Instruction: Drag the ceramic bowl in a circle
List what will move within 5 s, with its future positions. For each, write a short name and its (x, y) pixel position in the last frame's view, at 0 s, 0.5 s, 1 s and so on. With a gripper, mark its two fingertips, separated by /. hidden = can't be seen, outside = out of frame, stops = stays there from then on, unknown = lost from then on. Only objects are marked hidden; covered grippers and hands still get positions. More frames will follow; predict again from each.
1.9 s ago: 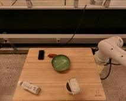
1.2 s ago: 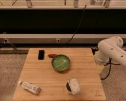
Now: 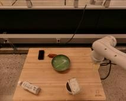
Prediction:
robot's right gripper: (94, 71)/(90, 57) (88, 70)/(83, 57) (82, 69)/(76, 57) (79, 69)/(72, 57) (77, 69)/(69, 58) (74, 70)/(66, 60) (73, 71)/(65, 61) (73, 73)/(64, 63) (72, 74)/(64, 64) (71, 73)/(64, 65) (69, 72)/(64, 66)

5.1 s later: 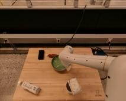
green ceramic bowl: (61, 63) (59, 61) (57, 59) (56, 59) (55, 59) (54, 60) (54, 60) (54, 61) (54, 61) (54, 61) (54, 62)
reddish-brown sausage-shaped item: (53, 56) (52, 55) (52, 54) stops
robot's right gripper: (68, 71)/(63, 66) (64, 67)/(64, 66) (63, 64)/(62, 64) (61, 64)/(60, 64) (61, 65)/(60, 64) (61, 65)/(60, 65) (60, 66)/(60, 65) (60, 66)/(59, 66) (60, 67)/(59, 66) (60, 67)/(60, 66) (61, 67)/(60, 67)

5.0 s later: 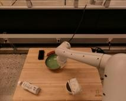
green ceramic bowl: (54, 62) (55, 62) (55, 62) (55, 63) (55, 63) (55, 64) (55, 64) (54, 65) (52, 65) (53, 65) (51, 65)
robot's right gripper: (61, 67)/(60, 67) (61, 68)/(60, 67) (61, 68)/(60, 67) (61, 68)/(60, 67) (61, 68)/(60, 68) (61, 69)/(60, 68) (62, 69)/(61, 69) (61, 70)/(60, 69) (60, 70)/(59, 69) (61, 70)/(60, 69) (58, 70)/(57, 70)

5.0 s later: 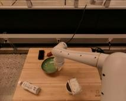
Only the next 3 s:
green ceramic bowl: (51, 65) (51, 65) (51, 65) (52, 65) (53, 65) stops
robot's right gripper: (58, 70)/(57, 70) (58, 70)/(58, 70) (59, 70)/(58, 70) (60, 70)/(59, 70) (61, 70)/(60, 70) stops

